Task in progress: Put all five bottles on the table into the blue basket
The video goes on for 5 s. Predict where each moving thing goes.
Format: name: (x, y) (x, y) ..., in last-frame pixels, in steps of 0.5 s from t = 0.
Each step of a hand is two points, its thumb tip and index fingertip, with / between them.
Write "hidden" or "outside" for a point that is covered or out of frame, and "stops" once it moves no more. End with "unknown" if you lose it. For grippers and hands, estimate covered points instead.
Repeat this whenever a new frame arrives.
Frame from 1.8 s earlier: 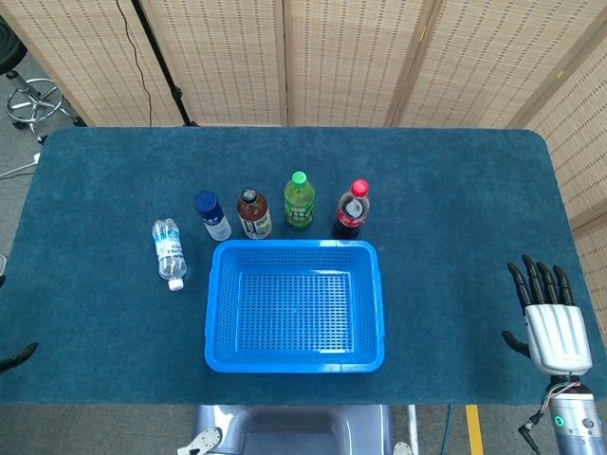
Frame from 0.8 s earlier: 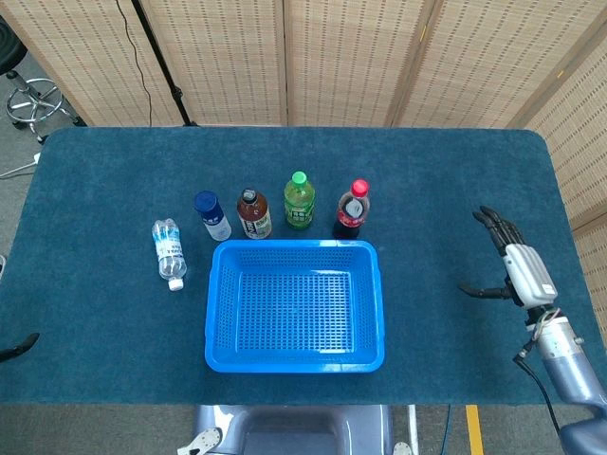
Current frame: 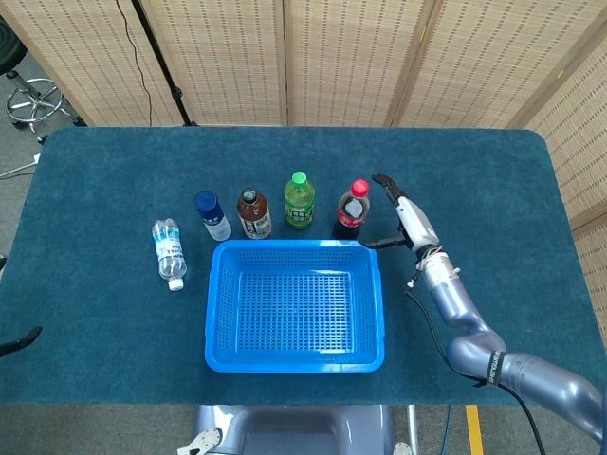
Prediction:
cola bottle with red cap: (352, 211) (351, 211) (349, 208) (347, 215) (354, 235) (354, 254) (334, 258) (307, 270) (291, 294) (294, 305) (296, 313)
left robot hand: (41, 328)/(5, 258) (39, 326)/(2, 258) (37, 325)/(0, 258) (35, 327)/(0, 259) (36, 329)/(0, 260) (38, 328)/(0, 260) (42, 317)/(17, 249) (73, 296)/(79, 234) (122, 281)/(154, 234) (155, 275)/(183, 238) (168, 267)/(190, 242)
right robot hand: (359, 243)/(372, 177) (338, 230)/(348, 181) (341, 222)/(344, 184) (326, 227)/(338, 192) (336, 247)/(345, 213) (349, 269)/(353, 219) (389, 280)/(389, 210) (453, 306)/(455, 236) (490, 333)/(499, 265) (489, 328)/(500, 259) (487, 326)/(498, 258)

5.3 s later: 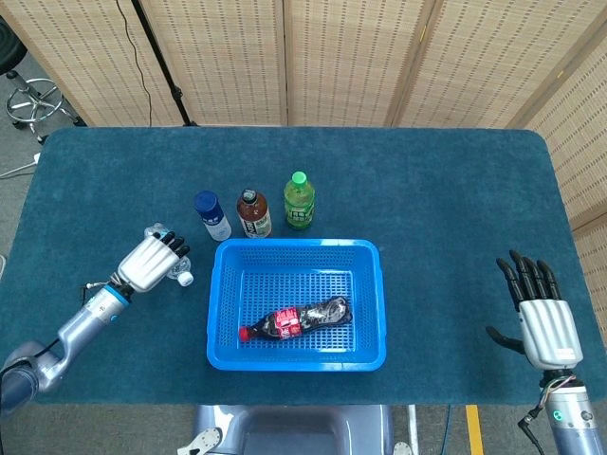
clear water bottle: (169, 253) (190, 267) (265, 283) (288, 278) (316, 282) (318, 293) stops
white bottle with blue cap: (212, 215) (212, 215) (212, 215) (212, 215) (212, 215) (212, 215) (212, 215) (212, 215) (212, 215) (209, 218) (183, 220)
left robot hand: (164, 266)/(189, 248) (183, 289)/(208, 269) (256, 310)/(284, 292) (284, 300)/(308, 275) (276, 294)/(314, 247) (204, 246)/(207, 177) (152, 233)/(128, 165) (201, 244)/(186, 184) (221, 244)/(217, 183) (224, 228)/(226, 210) (203, 228)/(207, 208)
right robot hand: (487, 328)/(497, 259) (486, 327)/(498, 258) (490, 324)/(505, 256) (493, 323)/(509, 254) (490, 323)/(506, 254) (485, 326)/(497, 257) (477, 331)/(485, 261) (477, 333)/(484, 264) (482, 329)/(491, 259) stops

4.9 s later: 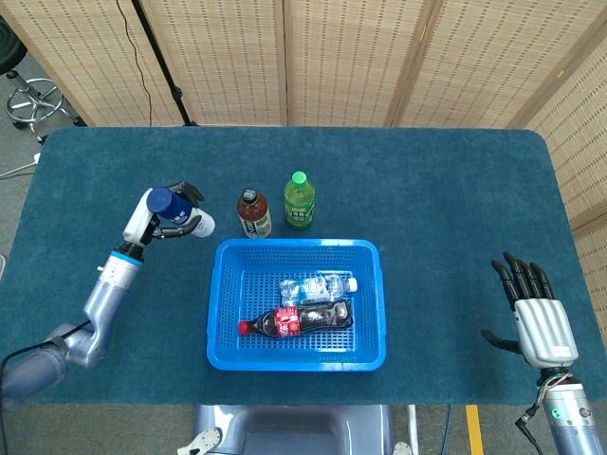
white bottle with blue cap: (180, 211) (193, 254) (240, 268) (239, 260) (244, 267) stops
left robot hand: (200, 218)/(203, 199) (214, 266)/(223, 243) (250, 282)/(258, 246) (226, 272)/(232, 203) (131, 257)/(119, 186) (54, 266)/(30, 200) (27, 274)/(0, 210) (32, 272)/(0, 209) stops
right robot hand: (482, 331)/(491, 261) (480, 331)/(488, 262) (487, 328)/(499, 258) (494, 322)/(507, 252) (481, 286)/(494, 214) (423, 249)/(433, 182) (360, 230)/(365, 169) (333, 219)/(340, 159) (303, 207)/(315, 150) (294, 216)/(300, 178) (302, 202)/(310, 166)

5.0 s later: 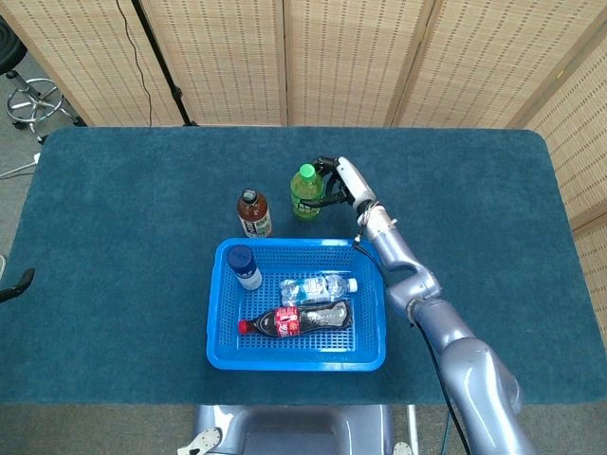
green tea bottle: (306, 192) (305, 196) (347, 235) (354, 258) (350, 258) (353, 256) stops
left robot hand: (33, 269)/(0, 207) (43, 272)/(11, 210) (37, 275)/(3, 212) (35, 276)/(0, 213) (43, 275)/(12, 211) (74, 261)/(51, 197) (102, 248)/(87, 185) (153, 223)/(147, 161) (210, 225)/(212, 163) (244, 228)/(248, 171) (259, 224)/(263, 173)
right robot hand: (302, 202)/(310, 166) (303, 210)/(306, 168) (342, 250)/(347, 207) (350, 269)/(356, 228) (368, 285)/(364, 210) (461, 282)/(461, 214) (504, 292)/(512, 227) (503, 292)/(512, 227) (505, 291)/(517, 226) (509, 289)/(520, 224) (509, 289)/(521, 224)

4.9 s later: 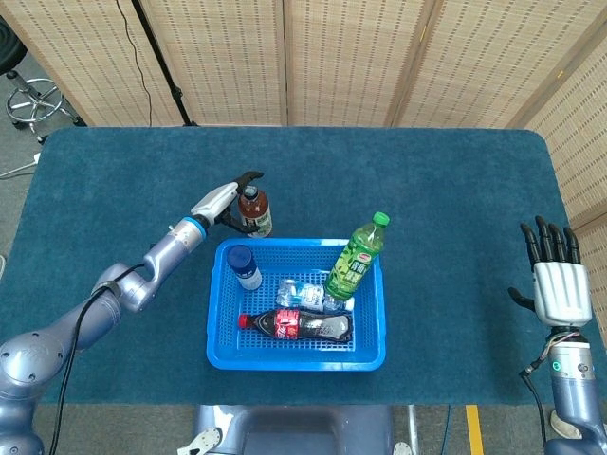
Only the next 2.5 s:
brown tea bottle: (255, 212) (255, 193) (259, 182) (297, 264) (316, 327) (306, 320)
left robot hand: (259, 228)/(264, 174) (260, 208)/(260, 165) (265, 198)/(270, 163) (296, 288)/(319, 246) (306, 350)/(338, 315) (300, 344)/(344, 292)

